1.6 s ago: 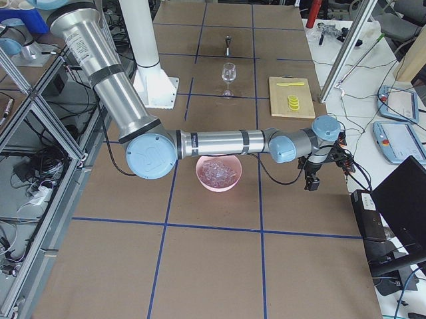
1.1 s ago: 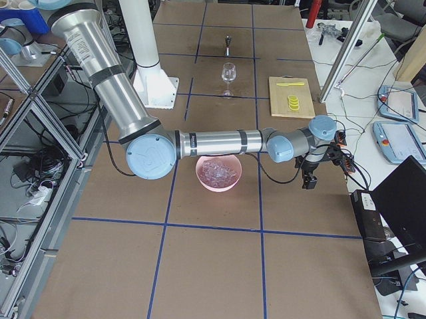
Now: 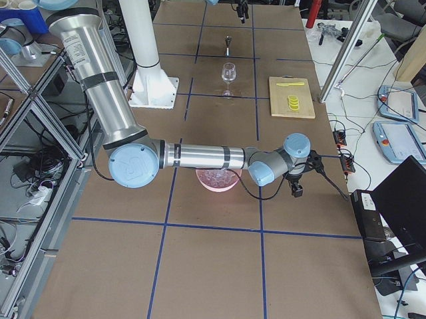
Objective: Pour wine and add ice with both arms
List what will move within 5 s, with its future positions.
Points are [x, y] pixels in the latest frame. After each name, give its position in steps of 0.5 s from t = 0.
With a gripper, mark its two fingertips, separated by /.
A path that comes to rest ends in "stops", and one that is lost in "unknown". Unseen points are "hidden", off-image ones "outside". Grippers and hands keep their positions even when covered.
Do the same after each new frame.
robot's left gripper: [240, 21]/[236, 25] [224, 28]/[222, 34] [221, 29]/[219, 36] [217, 37]/[216, 43] [221, 39]/[221, 46] [225, 39]/[225, 46] [227, 41]/[227, 48] [227, 42]/[228, 49] [228, 44]/[228, 49] [229, 45]/[229, 47] [230, 43]/[230, 45]

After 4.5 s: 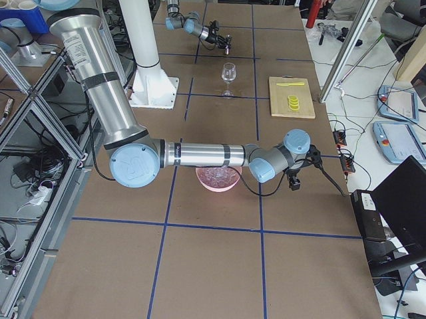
steel jigger: [228, 45] [231, 44] [234, 43] [236, 43] [234, 44] [233, 45] [232, 47] [232, 48] [233, 50] stops
robot's left gripper: [229, 45]/[229, 47] [230, 43]/[230, 44] [233, 44]/[233, 46] [239, 43]/[238, 46] [237, 49]/[235, 52] [235, 53]/[232, 56] [236, 55]/[233, 58] [236, 56]/[233, 59] [237, 55]/[235, 58] [238, 53]/[236, 55] [239, 52]/[236, 54]

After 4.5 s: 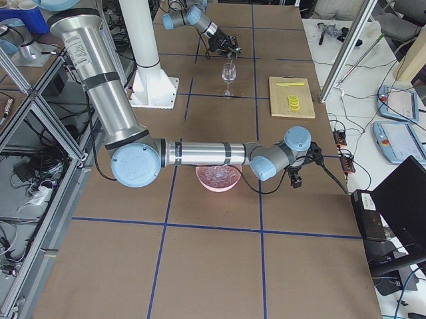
steel jigger: [234, 53] [235, 52] [235, 52] [235, 49] [234, 45] [234, 42] [232, 39] [230, 36] [229, 35] [227, 35] [225, 36]
robot's left gripper: [238, 53]/[236, 55] [239, 52]/[236, 54] [239, 52]/[236, 54] [238, 51]/[236, 53] [239, 45]/[237, 48] [235, 45]/[234, 47] [232, 42]/[231, 44] [232, 37]/[231, 39] [230, 34]/[230, 36] [227, 37]/[227, 39] [226, 38]/[225, 40]

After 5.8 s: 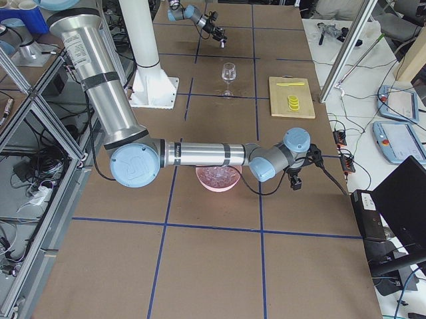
robot's left gripper: [225, 38]/[224, 41] [224, 36]/[222, 42] [220, 34]/[216, 39] [213, 33]/[209, 38] [212, 25]/[208, 30] [221, 18]/[216, 22] [242, 12]/[238, 17] [253, 9]/[251, 15] [253, 9]/[251, 14] [254, 8]/[252, 12] [254, 6]/[253, 11]
robot's right gripper: [285, 167]/[293, 186] [285, 167]/[293, 185] [285, 167]/[293, 186] [285, 167]/[293, 186] [285, 161]/[291, 180] [271, 162]/[275, 181] [259, 151]/[260, 169] [238, 145]/[237, 162] [225, 161]/[223, 176] [225, 167]/[222, 178] [223, 170]/[222, 175]

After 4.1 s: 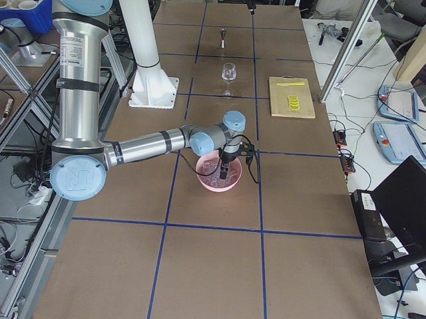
clear ice cube: [218, 174] [218, 174] [218, 174] [218, 174] [219, 171] [222, 150] [226, 117] [230, 83] [231, 69] [229, 67] [228, 65]
robot's right gripper: [225, 163]/[223, 178] [224, 169]/[222, 177] [223, 169]/[222, 175] [221, 169]/[219, 175] [220, 170]/[219, 174] [226, 151]/[225, 155] [241, 113]/[240, 116] [237, 74]/[235, 78] [235, 61]/[233, 65] [230, 59]/[229, 62] [229, 59]/[227, 62]

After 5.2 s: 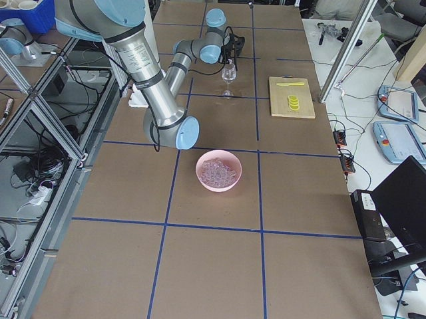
clear ice cube: [227, 64] [228, 71] [229, 76] hidden hidden [229, 76] stops
robot's left gripper: [252, 3]/[251, 7] [252, 2]/[251, 6] [251, 2]/[250, 6] [253, 1]/[251, 6] outside outside outside outside outside stops
robot's right gripper: [229, 59]/[227, 63] [229, 58]/[227, 65] [234, 66]/[231, 73] [248, 100]/[246, 108] [261, 133]/[260, 149] [264, 160]/[270, 179] [260, 178]/[268, 198] [260, 179]/[267, 199] [261, 182]/[268, 202] [264, 185]/[272, 206] [265, 177]/[273, 197]

